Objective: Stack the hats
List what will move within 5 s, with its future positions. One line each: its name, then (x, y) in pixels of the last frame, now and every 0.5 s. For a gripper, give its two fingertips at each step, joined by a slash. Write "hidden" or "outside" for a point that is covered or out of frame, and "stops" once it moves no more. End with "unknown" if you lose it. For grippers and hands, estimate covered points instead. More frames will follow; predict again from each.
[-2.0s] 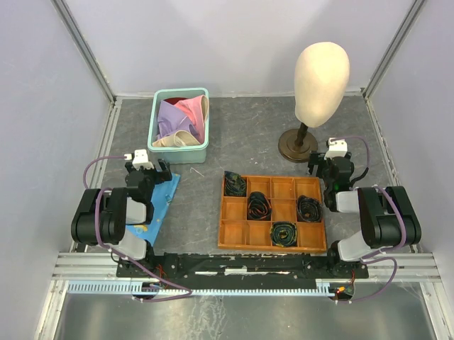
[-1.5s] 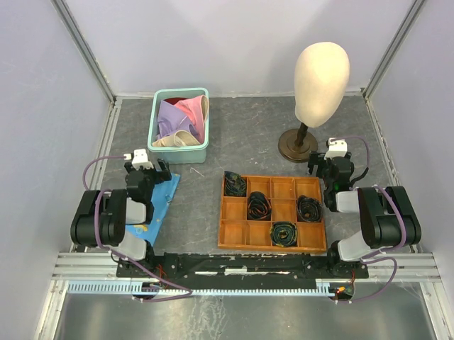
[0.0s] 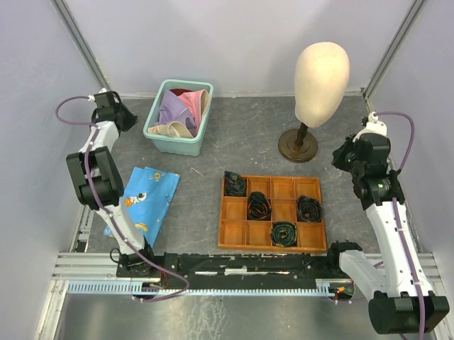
teal plastic bin of hats: (178, 118) (193, 117) (215, 115) (220, 114) stops
purple bucket hat: (176, 111) (188, 111) (208, 110) (214, 108) stops
blue patterned cloth: (143, 205) (143, 205) (143, 205) (143, 205) (143, 205) (143, 205) (143, 205) (163, 155) (168, 133) stops
robot's left gripper: (138, 120)/(138, 120) (162, 116)/(162, 116) (192, 109)/(192, 109) (180, 121)/(180, 121) (182, 173)/(184, 172) (171, 190)/(171, 190) (157, 196)/(157, 196) (169, 138)/(169, 138) (173, 100)/(173, 100) (184, 104)/(184, 104) (174, 121)/(174, 121)
robot's right gripper: (335, 152)/(335, 152) (340, 155)/(340, 155) (342, 155)/(342, 155) (340, 155)/(340, 155) (326, 155)/(328, 155) (321, 156)/(324, 157) (319, 158)/(323, 159) (317, 166)/(322, 167) (331, 194)/(333, 194) (327, 201)/(327, 201) (324, 206)/(324, 206)

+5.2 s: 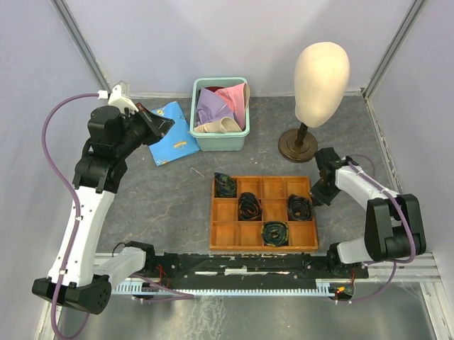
orange divided tray with dark rolls: (263, 213) (194, 214) (154, 213) (151, 213) (135, 209) (122, 206) stops
robot's left gripper: (173, 121)/(173, 121) (178, 125)/(178, 125) (178, 129)/(178, 129) (178, 128)/(178, 128) (177, 129)/(177, 129) (157, 170)/(157, 170) (147, 187)/(147, 187) (131, 181)/(131, 181) (113, 169)/(113, 169) (116, 175)/(116, 175) (119, 174)/(119, 174)
robot's right gripper: (314, 205)/(314, 205) (237, 204)/(237, 204) (229, 214)/(229, 214) (205, 231)/(205, 231) (169, 229)/(169, 229) (201, 221)/(201, 221) (223, 197)/(223, 197) (191, 183)/(191, 183) (180, 180)/(180, 180) (177, 169)/(177, 169) (175, 171)/(175, 171)

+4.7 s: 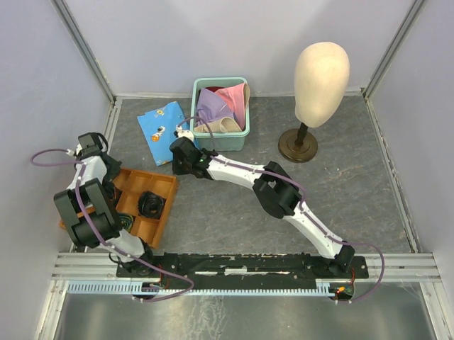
blue patterned cloth: (168, 133) (168, 133) (172, 131) (179, 127) (182, 124) stops
orange divided tray with dark rolls: (119, 205) (119, 205) (122, 189) (126, 166) (128, 155) (129, 152) (130, 149) (130, 142) (129, 129) (128, 120) (128, 120)
mannequin head on stand: (315, 101) (315, 101) (315, 101) (315, 101) (315, 101) (315, 101) (315, 101) (315, 101) (315, 101) (319, 99) (324, 99)
robot's left gripper: (117, 174)/(117, 174) (121, 175)/(121, 175) (126, 169)/(126, 169) (153, 157)/(153, 157) (160, 132)/(160, 132) (146, 139)/(146, 139) (146, 195)/(146, 195) (139, 192)/(139, 192) (131, 162)/(131, 162) (134, 148)/(134, 148) (178, 156)/(178, 156)
robot's right gripper: (174, 168)/(174, 168) (174, 170)/(174, 170) (174, 167)/(174, 167) (173, 187)/(173, 187) (166, 222)/(166, 222) (201, 213)/(201, 213) (226, 196)/(226, 196) (242, 191)/(242, 191) (245, 191)/(245, 191) (270, 176)/(270, 176) (289, 176)/(289, 176)

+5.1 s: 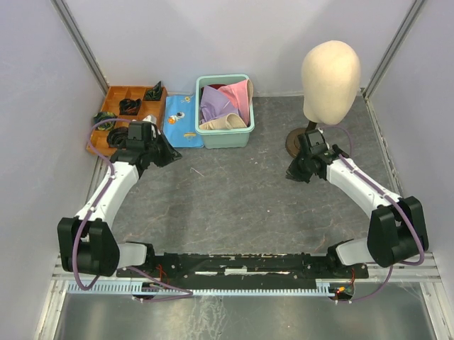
mannequin head on stand: (324, 99) (324, 99) (324, 99) (320, 95) (319, 94) (307, 106) (297, 113) (289, 119) stops
robot's left gripper: (180, 156)/(180, 156) (198, 151)/(198, 151) (207, 145)/(207, 145) (206, 136)/(206, 136) (206, 136)/(206, 136) (206, 136)/(206, 136) (210, 128)/(210, 128) (211, 116)/(212, 115) (222, 117)/(225, 116) (222, 115)/(227, 115) (196, 89)/(204, 87)
robot's right gripper: (287, 177)/(287, 177) (307, 187)/(307, 187) (321, 163)/(321, 163) (323, 135)/(323, 135) (310, 119)/(310, 119) (297, 133)/(297, 133) (295, 145)/(295, 145) (289, 150)/(289, 150) (294, 152)/(296, 155) (301, 147)/(304, 153) (300, 145)/(306, 155)

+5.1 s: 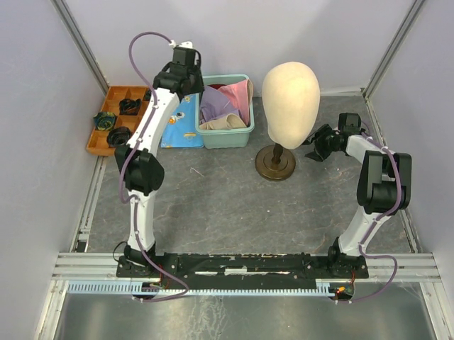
teal plastic bin of hats: (225, 111) (229, 111) (232, 111) (234, 111) (234, 111) (229, 112) (221, 114) (208, 112) (217, 113) (227, 114) (231, 114)
purple bucket hat: (218, 106) (222, 105) (227, 105) (228, 105) (228, 105) (224, 105) (215, 107) (201, 104) (211, 105) (221, 106) (225, 107)
robot's left gripper: (194, 89)/(202, 88) (204, 101)/(212, 98) (207, 99)/(216, 96) (205, 99)/(209, 98) (208, 100)/(209, 99) (208, 102)/(209, 102) (200, 99)/(201, 99) (170, 98)/(171, 97) (177, 93)/(178, 92) (208, 98)/(209, 97) (204, 99)/(205, 99)

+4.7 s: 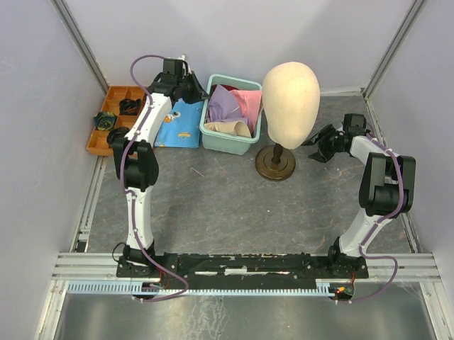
purple bucket hat: (226, 107) (225, 107) (224, 106) (223, 106) (223, 107) (223, 108) (223, 108) (221, 103) (217, 89) (213, 74) (215, 72)
robot's left gripper: (206, 98)/(207, 97) (202, 101)/(203, 101) (202, 88)/(208, 85) (212, 88)/(218, 84) (216, 98)/(232, 90) (208, 101)/(227, 93) (210, 101)/(226, 93) (218, 102)/(219, 102) (216, 93)/(216, 93) (197, 43)/(197, 43) (203, 51)/(203, 51)
robot's right gripper: (303, 145)/(309, 156) (303, 146)/(309, 157) (303, 147)/(309, 158) (303, 146)/(310, 158) (305, 145)/(312, 156) (306, 145)/(313, 156) (310, 145)/(317, 157) (312, 145)/(319, 157) (313, 143)/(319, 155) (332, 115)/(340, 127) (303, 58)/(314, 59)

